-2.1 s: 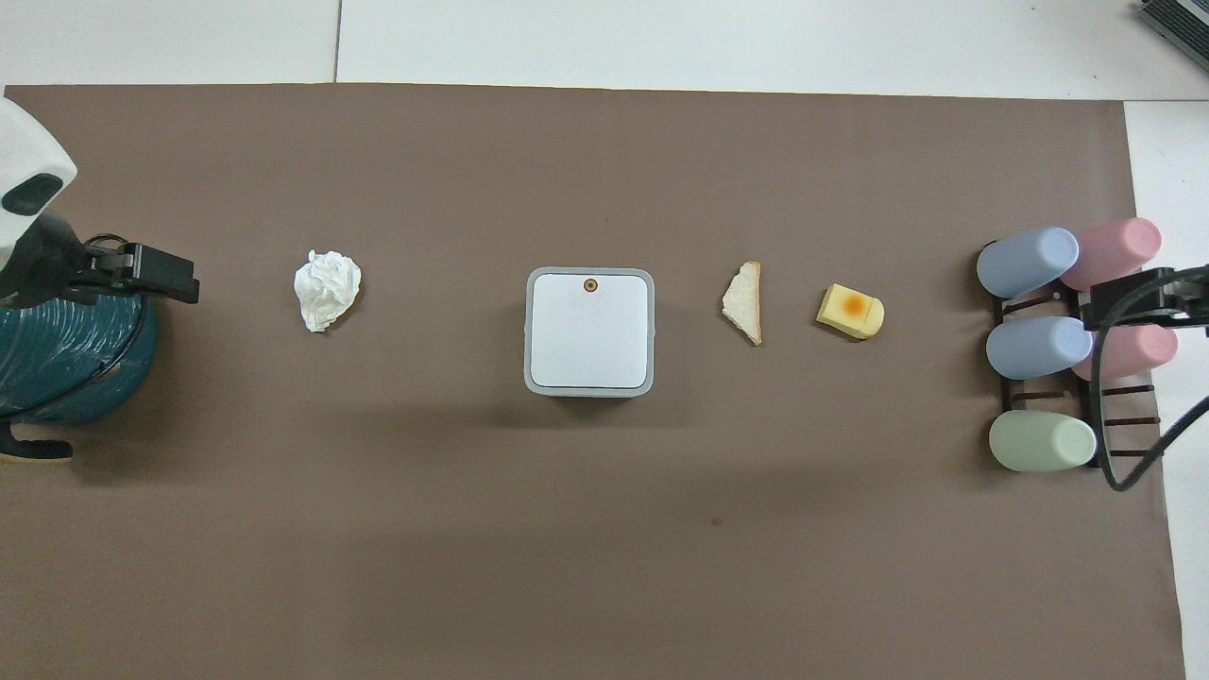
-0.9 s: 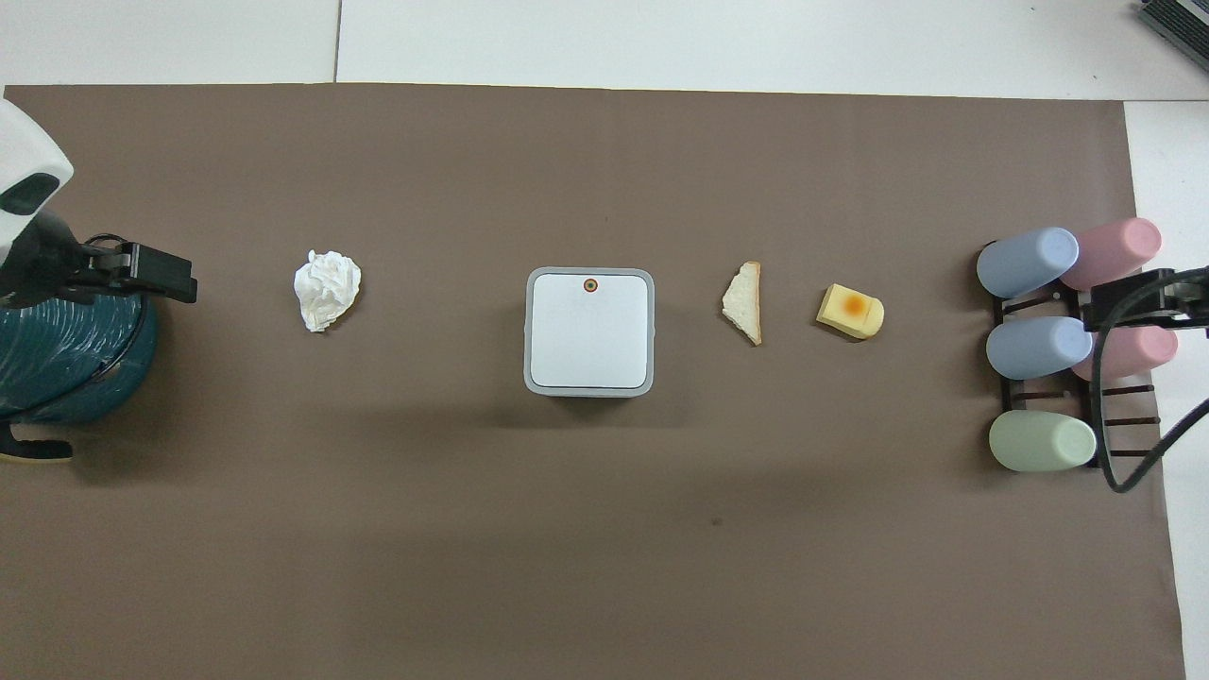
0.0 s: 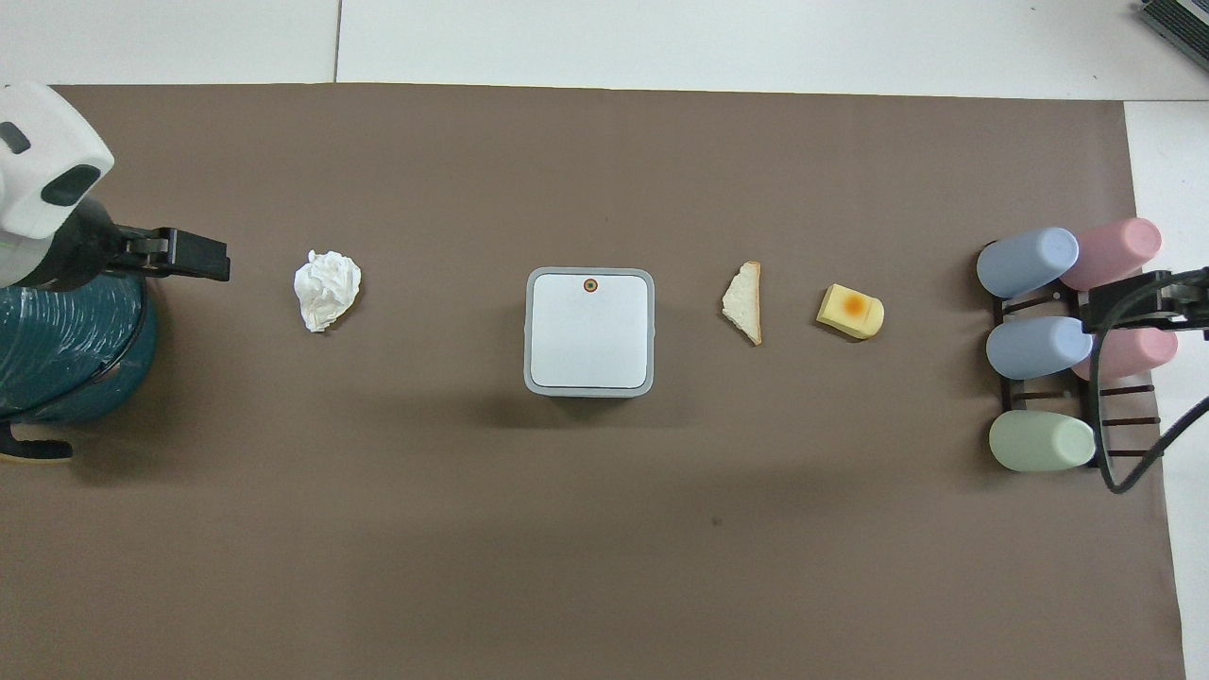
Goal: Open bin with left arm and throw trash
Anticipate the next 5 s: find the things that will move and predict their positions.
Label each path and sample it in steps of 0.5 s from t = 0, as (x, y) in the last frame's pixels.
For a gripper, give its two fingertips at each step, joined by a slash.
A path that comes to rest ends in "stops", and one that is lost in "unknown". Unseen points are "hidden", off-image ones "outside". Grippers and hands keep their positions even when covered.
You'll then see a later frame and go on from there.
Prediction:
robot's left gripper: (232, 264)/(135, 261) (350, 288)/(322, 289) (429, 299)/(428, 299) (513, 271)/(512, 271) (531, 256)/(530, 257) (571, 262)/(570, 263) (576, 269)/(576, 270) (584, 266)/(584, 267) (588, 268)/(587, 268) (593, 273)/(592, 273) (582, 277)/(582, 277)

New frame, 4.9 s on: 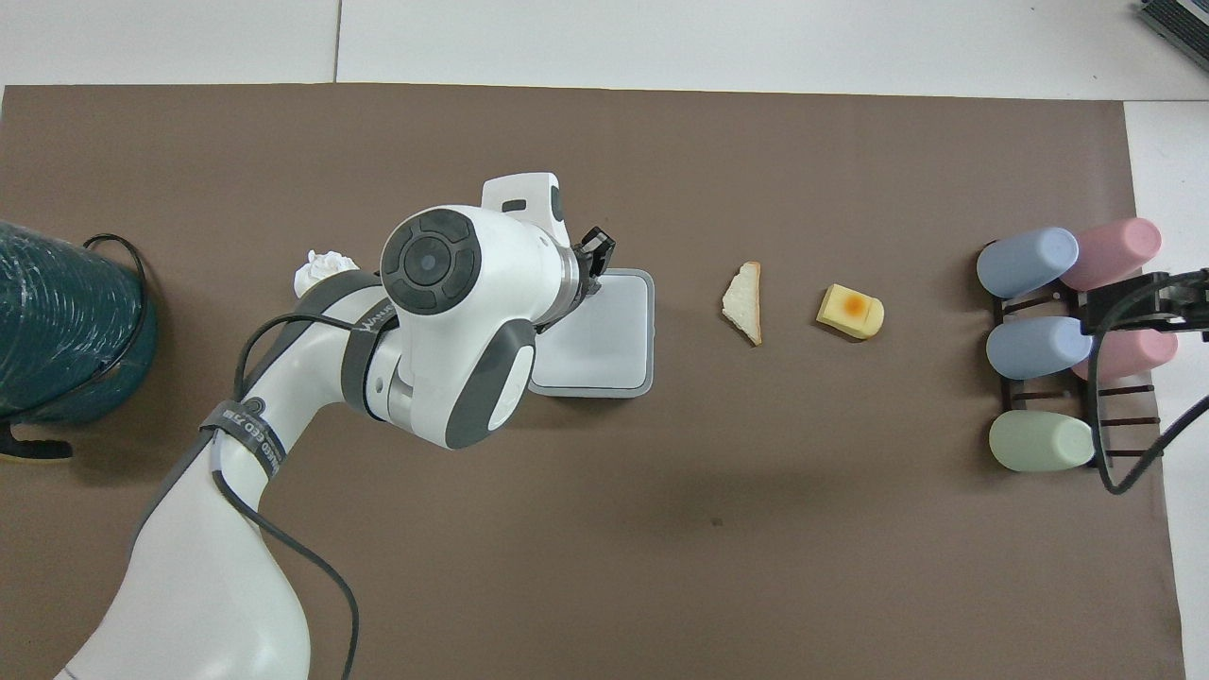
white bin lid: (589, 332) (589, 370) stops
crumpled white tissue: (327, 289) hidden (327, 289) (327, 289) (327, 289) (327, 289) (330, 291) (330, 295) (317, 290) (298, 268) (297, 259)
yellow food chunk: (850, 312) (850, 312) (850, 312) (850, 312) (850, 312) (848, 312) (834, 304) (774, 283) (645, 289) (584, 322) (564, 326)
robot's left gripper: (591, 279)/(590, 280) (499, 247)/(498, 248) (377, 259)/(376, 259) (316, 272)/(311, 273) (330, 270)/(287, 271) (323, 268)/(280, 267) (346, 271)/(306, 270) (338, 281)/(323, 280) (324, 279)/(322, 279) (303, 250)/(301, 249) (296, 236)/(293, 236)
robot's right gripper: (1205, 327)/(1091, 321) (1205, 327)/(1091, 321) (1126, 301)/(1023, 299) (965, 270)/(890, 295) (890, 277)/(838, 314) (867, 308)/(837, 334) (853, 306)/(847, 310) (784, 283)/(778, 285) (649, 294)/(643, 293) (599, 320)/(591, 319) (624, 320)/(565, 309)

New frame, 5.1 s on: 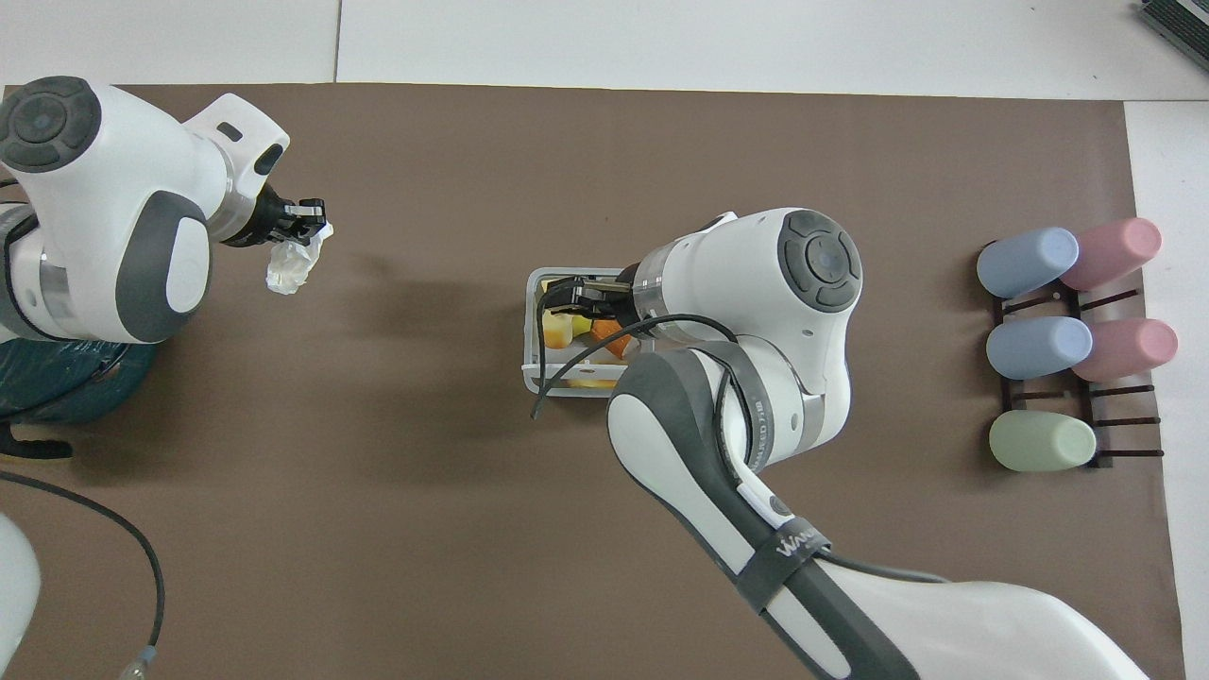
crumpled white tissue: (297, 257) (352, 265) (441, 265) (536, 240) (559, 257) (597, 320) (601, 331) stops
piece of sliced bread: hidden hidden (744, 302) (744, 302) (744, 302) (746, 304) (746, 307) (755, 304) (746, 287) (619, 299) (578, 323)
robot's left gripper: (300, 233)/(298, 234) (351, 241)/(348, 241) (437, 243)/(435, 244) (524, 214)/(522, 216) (570, 254)/(568, 256) (590, 307)/(588, 309) (597, 309)/(580, 330) (558, 238)/(529, 283) (475, 196)/(440, 234) (454, 214)/(413, 243) (382, 239)/(334, 255)
robot's right gripper: (630, 319)/(562, 307) (647, 306)/(577, 298) (778, 247)/(708, 248) (802, 264)/(739, 255) (788, 283)/(729, 271) (771, 292)/(739, 285) (758, 289)/(745, 285) (766, 279)/(758, 277) (755, 250)/(746, 247) (611, 267)/(602, 264) (590, 290)/(582, 288)

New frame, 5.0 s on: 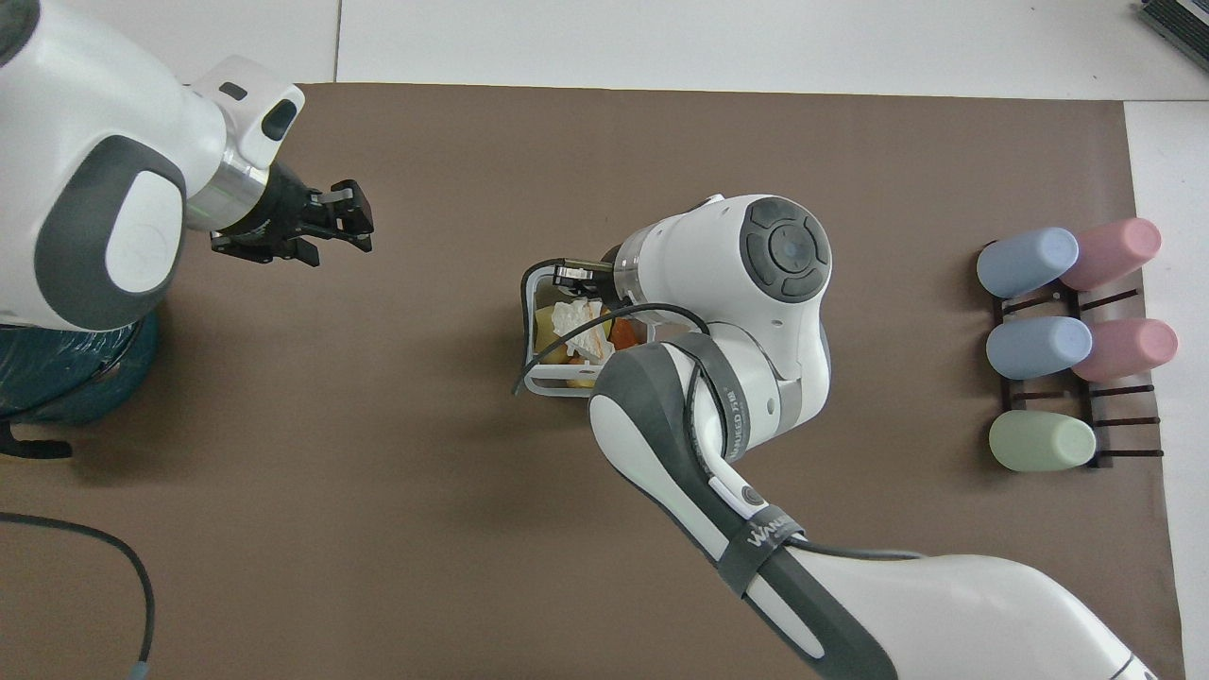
robot's left gripper: (370, 239)/(321, 254) (225, 257)/(163, 263) (161, 295)/(81, 297) (171, 320)/(94, 318) (181, 330)/(108, 330) (183, 338)/(106, 338) (156, 328)/(52, 329) (167, 323)/(62, 325) stops
robot's right gripper: (591, 291)/(582, 289) (592, 312)/(578, 309) (632, 298)/(564, 283) (791, 231)/(714, 218) (1011, 245)/(918, 235) (1185, 292)/(1075, 283) outside/(1102, 303) (1188, 321)/(1079, 316) (1162, 322)/(1055, 322) stops

